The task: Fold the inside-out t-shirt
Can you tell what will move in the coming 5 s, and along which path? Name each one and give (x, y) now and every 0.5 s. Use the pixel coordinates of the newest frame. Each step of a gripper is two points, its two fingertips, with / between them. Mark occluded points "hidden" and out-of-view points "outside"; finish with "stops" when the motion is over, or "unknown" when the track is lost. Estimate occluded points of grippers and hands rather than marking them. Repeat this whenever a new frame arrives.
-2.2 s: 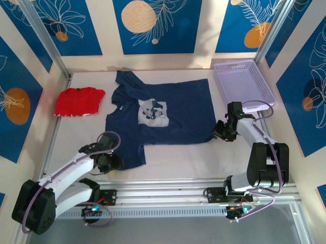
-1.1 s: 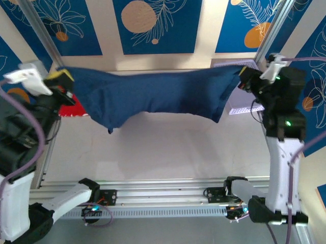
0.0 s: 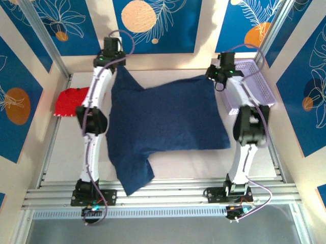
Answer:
navy blue t-shirt: (160, 122) (149, 117) (149, 117) (159, 121) (159, 121) (159, 121) (159, 121) (159, 121) (159, 120) (159, 118) (160, 113)
robot's left gripper: (114, 55)/(121, 56) (116, 85)/(129, 82) (114, 119)/(127, 115) (123, 134)/(136, 132) (123, 165)/(136, 165) (127, 178)/(136, 177) (133, 178)/(133, 178) (135, 173)/(135, 173) (134, 169)/(134, 169) (129, 158)/(129, 158) (124, 135)/(124, 135)
robot's right gripper: (210, 72)/(212, 73) (188, 99)/(194, 102) (198, 119)/(203, 122) (211, 125)/(216, 129) (211, 130)/(218, 134) (210, 130)/(216, 134) (211, 130)/(218, 134) (224, 136)/(231, 141) (227, 142)/(230, 144) (227, 139)/(227, 139) (226, 128)/(227, 128)

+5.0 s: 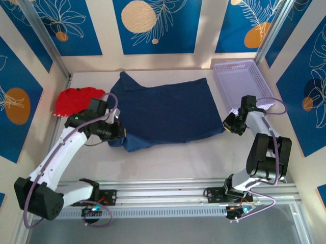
navy blue t-shirt: (160, 113) (160, 109) (160, 108) stops
robot's left gripper: (124, 135)/(124, 135) (119, 119)/(119, 119) (117, 112)/(117, 112) (114, 112)/(114, 112) (114, 112)/(114, 112) (115, 112)/(115, 112) (112, 110)/(119, 106) (125, 125)/(134, 122) (131, 126)/(133, 125) (135, 95)/(142, 94) (125, 122)/(134, 120)
robot's right gripper: (226, 128)/(226, 128) (222, 118)/(222, 118) (219, 110)/(220, 110) (217, 106)/(217, 106) (215, 103)/(215, 103) (214, 100)/(214, 100) (207, 97)/(213, 98) (192, 99)/(200, 100) (193, 102)/(201, 103) (193, 102)/(201, 103) (200, 108)/(207, 110)

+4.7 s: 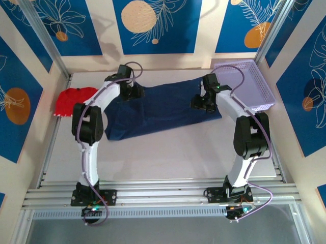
navy blue t-shirt: (159, 106) (159, 106) (159, 117) (157, 125) (157, 126) stops
robot's left gripper: (133, 98)/(142, 96) (122, 131)/(132, 129) (116, 141)/(126, 138) (121, 126)/(131, 123) (124, 129)/(134, 126) (118, 102)/(128, 99) (125, 102)/(131, 100) (127, 103)/(132, 101) (125, 85)/(132, 83) (125, 86)/(131, 84) (127, 86)/(129, 85)
robot's right gripper: (194, 106)/(201, 107) (203, 115)/(209, 117) (206, 132)/(212, 133) (198, 119)/(205, 121) (201, 122)/(207, 124) (197, 111)/(205, 112) (196, 111)/(203, 112) (196, 111)/(203, 112) (195, 111)/(202, 112) (194, 112)/(201, 113) (192, 113)/(199, 114)

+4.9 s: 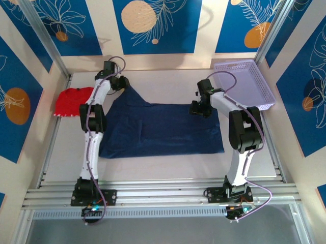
navy blue t-shirt: (158, 128) (158, 128) (158, 128) (158, 128) (158, 127) (157, 126) (158, 127) (159, 130) (159, 133) stops
robot's left gripper: (126, 86)/(129, 85) (128, 85)/(128, 85) (129, 83)/(129, 83) (129, 82)/(129, 82) (128, 79)/(128, 79) (126, 73)/(126, 73) (120, 78)/(120, 78) (115, 92)/(115, 92) (116, 104)/(116, 104) (114, 109)/(114, 109) (113, 119)/(113, 119)
robot's right gripper: (192, 113)/(199, 113) (195, 107)/(202, 108) (209, 104)/(216, 106) (210, 101)/(217, 103) (213, 101)/(214, 101) (213, 100)/(213, 101) (216, 100)/(216, 100) (220, 107)/(220, 107) (221, 111)/(221, 111) (221, 116)/(221, 116) (219, 124)/(220, 124)

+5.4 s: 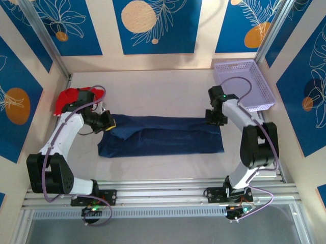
robot's left gripper: (114, 126)/(114, 126) (115, 124)/(115, 124) (115, 124)/(115, 124) (115, 125)/(115, 125) (115, 128)/(115, 128) (120, 139)/(120, 139) (114, 144)/(122, 140) (100, 130)/(114, 124) (97, 129)/(112, 123) (103, 133)/(119, 128) (115, 131)/(125, 129)
robot's right gripper: (209, 123)/(216, 123) (137, 138)/(148, 129) (122, 137)/(137, 126) (125, 132)/(139, 123) (136, 132)/(148, 125) (144, 136)/(156, 129) (152, 144)/(165, 134) (143, 128)/(152, 123) (144, 133)/(146, 132) stops

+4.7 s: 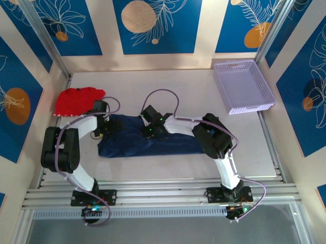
navy blue t-shirt: (159, 136) (162, 136) (164, 136) (153, 134) (136, 132) (124, 130) (130, 130) (141, 130) (146, 129) (148, 128) (151, 127)
robot's left gripper: (105, 132)/(120, 128) (122, 131)/(129, 129) (127, 131)/(127, 131) (112, 127)/(113, 127) (88, 119)/(88, 119) (83, 113)/(83, 113) (98, 112)/(99, 112) (152, 118)/(157, 118) (143, 118)/(158, 117) (150, 137)/(164, 135) (178, 132)/(191, 134)
robot's right gripper: (144, 133)/(146, 132) (144, 133)/(145, 133) (143, 134)/(146, 132) (158, 121)/(166, 118) (174, 121)/(182, 121) (162, 123)/(166, 123) (162, 124)/(166, 124) (176, 118)/(181, 119) (175, 122)/(183, 123) (162, 112)/(167, 112) (181, 105)/(188, 107)

